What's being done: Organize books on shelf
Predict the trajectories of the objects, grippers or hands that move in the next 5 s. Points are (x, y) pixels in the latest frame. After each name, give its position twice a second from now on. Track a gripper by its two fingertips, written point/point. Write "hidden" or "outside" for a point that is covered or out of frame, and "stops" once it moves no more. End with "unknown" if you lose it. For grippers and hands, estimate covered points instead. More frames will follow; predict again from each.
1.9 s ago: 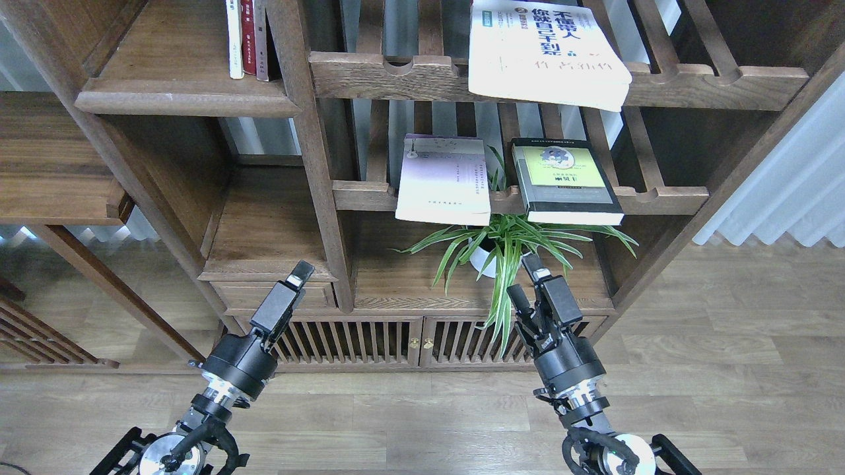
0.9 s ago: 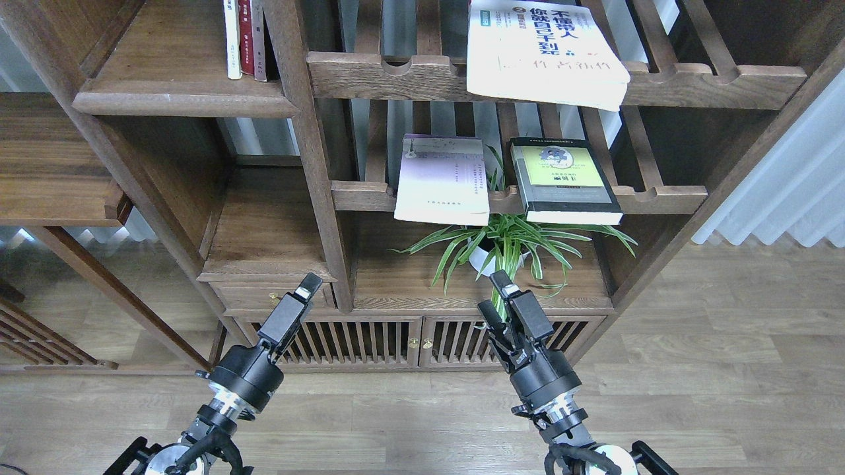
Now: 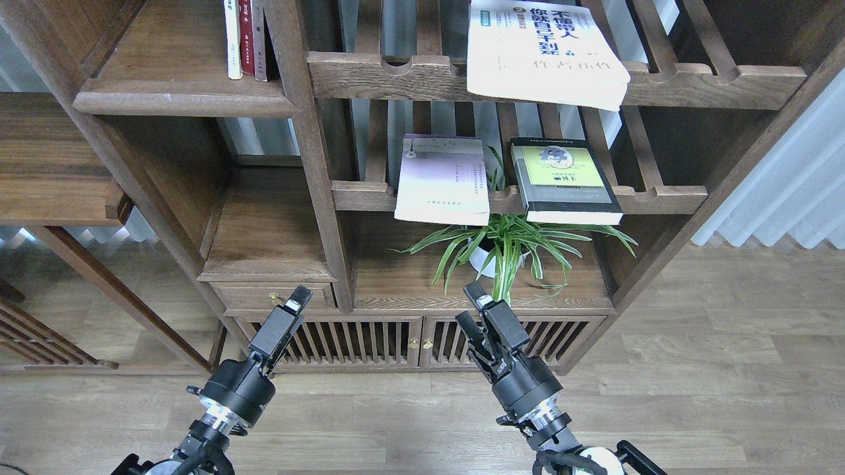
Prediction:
green and black book: (565, 181) (565, 181) (565, 181) (565, 181) (566, 175) (569, 160) (577, 150) (585, 245) (580, 335) (511, 376) (437, 416)
robot's left gripper: (285, 282)/(336, 317) (277, 283)/(329, 316) (274, 289)/(326, 321) (272, 288)/(324, 321) (267, 288)/(320, 320) (266, 291)/(319, 323) (264, 295)/(317, 327) (263, 301)/(316, 332) (265, 322)/(316, 352) (280, 354)/(330, 383) (304, 387)/(348, 425)
robot's right gripper: (486, 289)/(436, 315) (514, 258)/(464, 279) (589, 219)/(535, 225) (589, 211)/(541, 215) (585, 214)/(557, 213) (575, 195)/(573, 195) (589, 174)/(587, 173) (577, 245)/(575, 245) (607, 364)/(605, 363) (498, 402)/(495, 403) (435, 436)/(432, 437)

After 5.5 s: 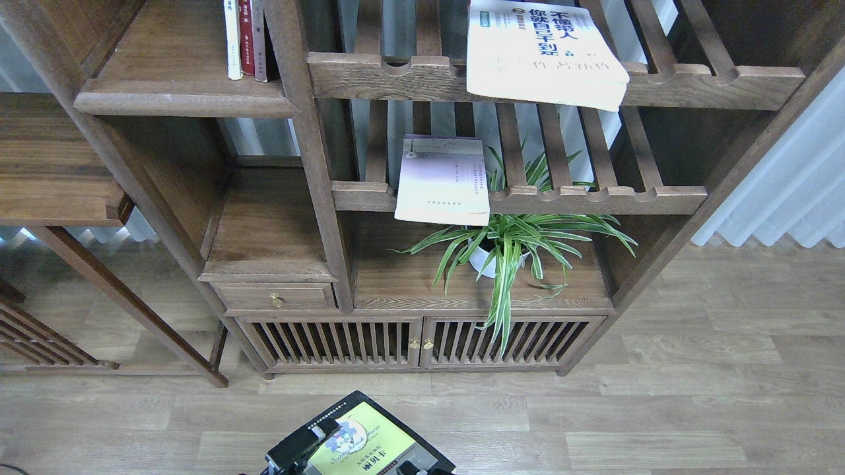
green and black book: (368, 454) (361, 462) (329, 429) (246, 385) (142, 313) (101, 283) (98, 200) (110, 91) (110, 33) (126, 9) (128, 5)
robot's left gripper: (323, 412)/(356, 449) (347, 460)/(348, 461) (332, 433)/(333, 434) (206, 359)/(207, 360) (97, 281)/(98, 283) (113, 276)/(115, 277) (55, 198)/(58, 199) (79, 43)/(83, 45) outside outside outside
robot's right gripper: outside outside outside (446, 468)/outside (444, 461)/outside (443, 461)/outside (447, 454)/outside stops

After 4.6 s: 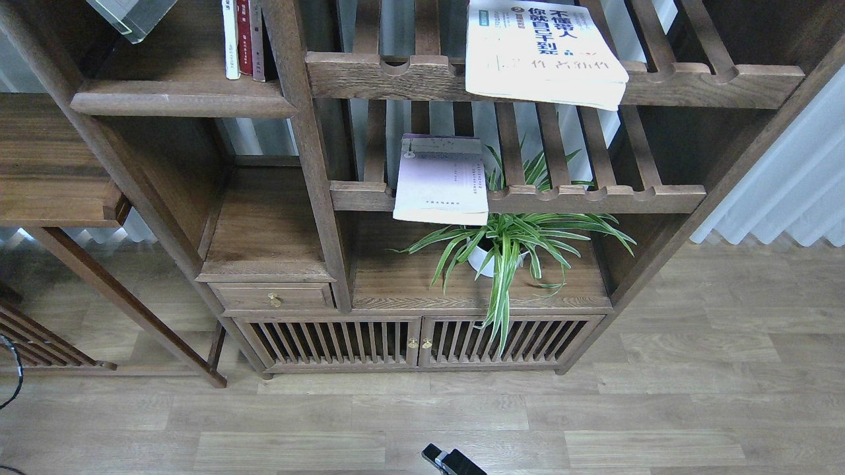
green and black book: (132, 5) (126, 5) (120, 3) (121, 0) (94, 3) (98, 4) (151, 6) (188, 11) (197, 13) (198, 22) (202, 24)
robot's right gripper: (448, 454)/outside (447, 452)/outside (446, 451)/outside (443, 450)/outside (443, 449)/outside (440, 450)/outside (435, 444)/outside (440, 416)/(398, 450) stops

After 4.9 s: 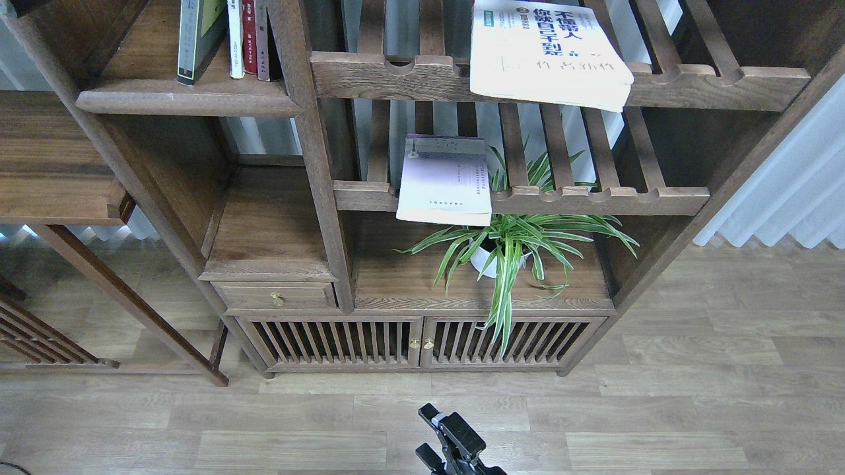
white book with blue Chinese title: (544, 51) (544, 51) (544, 51) (544, 51) (544, 51) (544, 51) (544, 51) (544, 51) (567, 34) (611, 36) (651, 129)
robot's left gripper: outside outside outside outside/(158, 55) (108, 3)/(179, 81) (132, 133)/(189, 191) (106, 162)/(165, 215) (98, 162)/(159, 214) (91, 159)/(154, 211) (89, 174)/(150, 224) (91, 188)/(152, 235)
robot's right gripper: (439, 418)/(396, 449) (426, 412)/(382, 444) (412, 375)/(365, 405) (483, 336)/(441, 368) (471, 265)/(425, 298) (483, 162)/(428, 182) (515, 107)/(456, 123) (526, 58)/(488, 65) (562, 59)/(558, 59) (603, 50)/(600, 50) (664, 195)/(662, 195)

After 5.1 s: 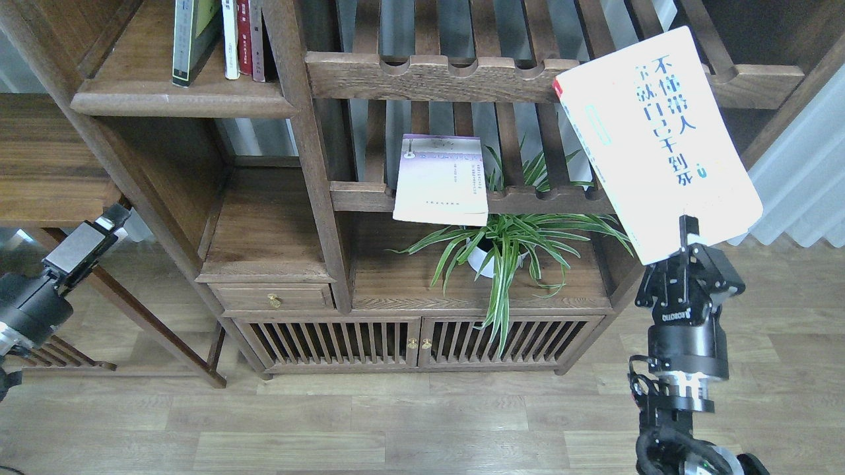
white book with blue Chinese title: (657, 145) (627, 230) (577, 300) (497, 343) (465, 370) (435, 397) (423, 409) (424, 411) (425, 403) (424, 397) (354, 376)
robot's left gripper: (96, 190)/(156, 237) (150, 231)/(203, 273) (260, 316)/(309, 347) (340, 363)/(384, 401) (352, 376)/(393, 415) (371, 391)/(406, 429) (382, 387)/(403, 411) (404, 406)/(407, 410) (408, 401)/(409, 403) (406, 388)/(408, 390) (379, 363)/(381, 365)
robot's right gripper: (673, 217)/(671, 216) (696, 292)/(693, 292) (618, 338)/(615, 339) (537, 380)/(535, 381) (501, 420)/(499, 421) (479, 438)/(476, 439) (477, 449)/(474, 450) (478, 451)/(475, 452) (485, 446)/(469, 454) (515, 437)/(462, 463) (522, 430)/(469, 456)

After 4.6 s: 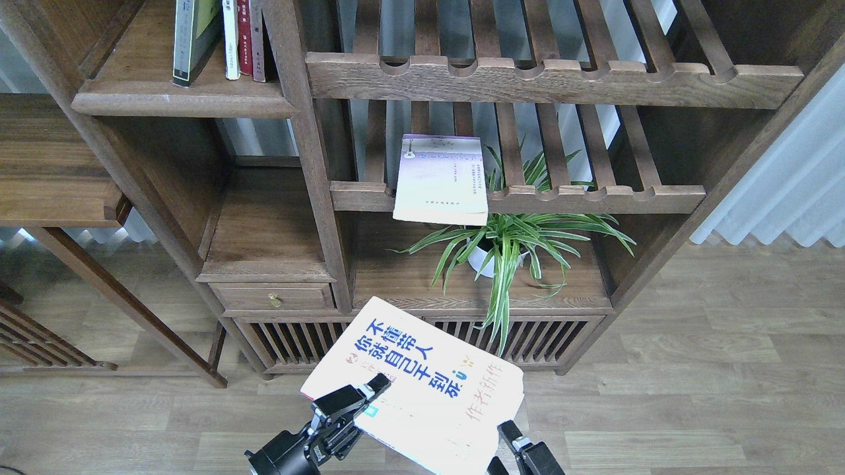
white book with blue Chinese title: (412, 387) (334, 372) (256, 357) (164, 328) (75, 284) (17, 230) (6, 182) (6, 119) (10, 67) (42, 41) (86, 28)
robot's left gripper: (396, 380)/(399, 383) (368, 366)/(371, 369) (253, 366)/(256, 369) (161, 327)/(164, 330) (27, 273)/(32, 278) outside outside outside outside outside outside
robot's right gripper: (519, 433)/(466, 459) (529, 425)/(476, 450) (525, 415)/(474, 440) stops

